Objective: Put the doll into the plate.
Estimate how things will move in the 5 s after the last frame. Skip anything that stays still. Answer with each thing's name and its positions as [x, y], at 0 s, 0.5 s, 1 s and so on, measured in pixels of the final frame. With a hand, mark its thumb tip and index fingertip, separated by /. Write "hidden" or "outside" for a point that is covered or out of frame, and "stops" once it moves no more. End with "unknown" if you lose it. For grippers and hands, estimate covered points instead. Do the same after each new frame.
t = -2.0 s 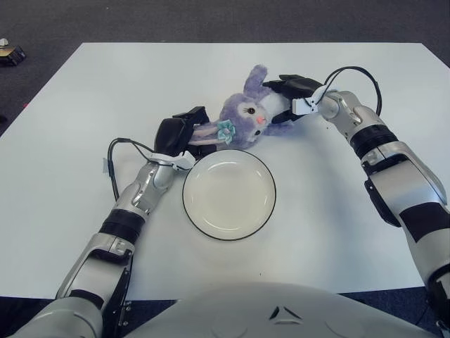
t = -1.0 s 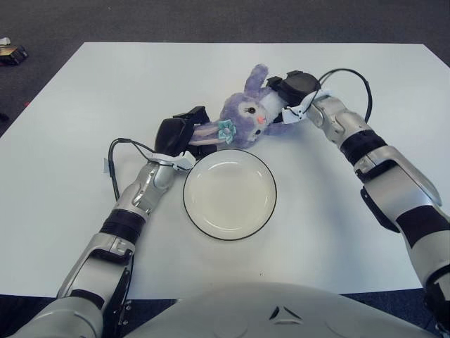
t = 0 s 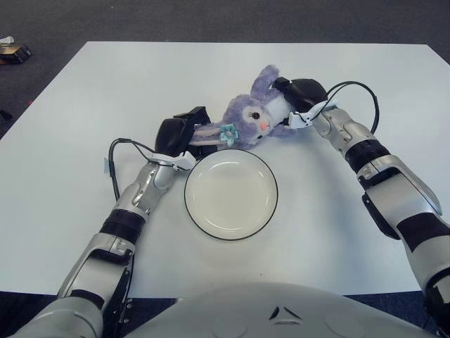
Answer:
purple plush rabbit doll: [253, 118] [254, 117] [256, 113] [257, 110] [254, 107] [252, 97] [249, 99] [247, 100] [241, 108] [240, 111] [243, 108]
left robot hand: [215, 148]/[209, 123] [217, 146]/[208, 121] [210, 129]/[196, 101] [195, 112]/[178, 75] [174, 99]/[154, 62] [165, 95]/[143, 61] [166, 100]/[140, 68] [167, 105]/[136, 75] stops
right robot hand: [281, 123]/[272, 86] [282, 123]/[274, 86] [285, 121]/[278, 84] [287, 118]/[283, 80] [289, 110]/[284, 73] [287, 101]/[284, 61] [287, 99]/[281, 57] [286, 98]/[278, 52] [284, 103]/[273, 56] [284, 105]/[272, 57] [289, 103]/[276, 53]

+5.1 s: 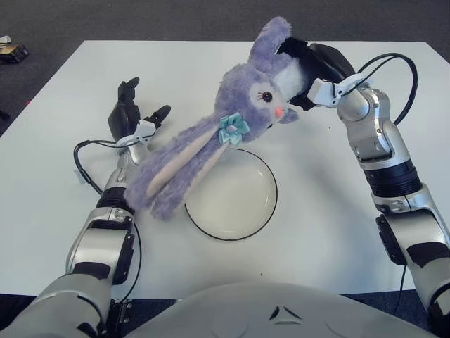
purple plush rabbit doll: [243, 107] [239, 118] [236, 137] [231, 162] [231, 166] [234, 171] [236, 178] [238, 186] [234, 189] [228, 190] [226, 191]
left robot hand: [169, 106]/[138, 78] [172, 107]/[140, 79] [172, 107]/[141, 79] [173, 107]/[142, 79] [175, 107]/[144, 79] [177, 107]/[146, 78] [181, 107]/[151, 77] [188, 106]/[158, 74] [192, 106]/[164, 74] [196, 106]/[169, 75] [200, 107]/[174, 75]
right robot hand: [290, 102]/[277, 51] [290, 111]/[272, 61] [289, 125]/[267, 77] [289, 142]/[262, 96] [289, 145]/[262, 100] [289, 148]/[263, 103] [291, 152]/[264, 107] [294, 158]/[266, 112] [292, 159]/[262, 112] [286, 161]/[255, 113] [278, 161]/[242, 116]

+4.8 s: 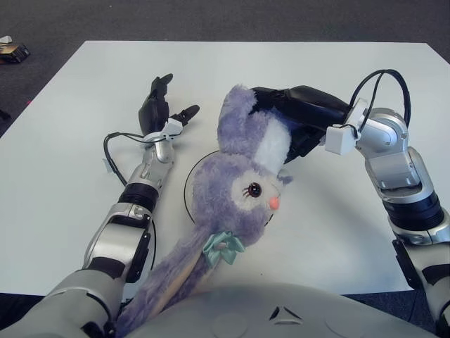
left robot hand: [198, 106]/[172, 75] [202, 107]/[177, 75] [205, 110]/[181, 77] [206, 110]/[183, 76] [207, 110]/[183, 76] [207, 111]/[184, 77] [208, 112]/[185, 77] [206, 111]/[183, 77] [203, 109]/[181, 78] [194, 99]/[180, 79] [185, 90]/[179, 80]
right robot hand: [284, 161]/[250, 113] [269, 161]/[230, 121] [267, 157]/[227, 123] [267, 153]/[228, 120] [271, 150]/[233, 112] [282, 119]/[258, 71] [295, 80]/[288, 21] [306, 78]/[306, 27] [317, 75]/[322, 35] [328, 75]/[329, 51] [339, 75]/[336, 66]

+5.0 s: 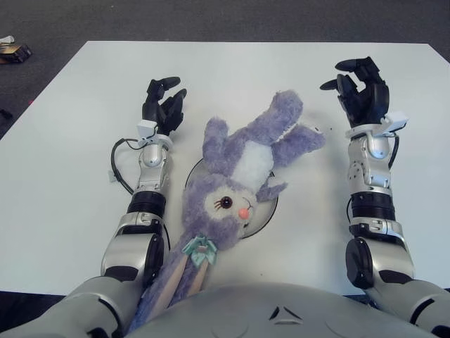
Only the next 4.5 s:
left robot hand: [185, 90]/[179, 80] [187, 93]/[183, 85] [184, 95]/[187, 87] [185, 95]/[189, 88] [188, 96]/[193, 90] [190, 97]/[194, 91] [191, 98]/[195, 93] stops
right robot hand: [339, 75]/[336, 66] [333, 92]/[331, 86] [329, 103]/[330, 100] [330, 107]/[332, 106] [332, 108]/[333, 107] [331, 108]/[332, 108] [329, 110]/[332, 109] [328, 110]/[332, 109] [329, 110]/[332, 109] [332, 106]/[335, 106]

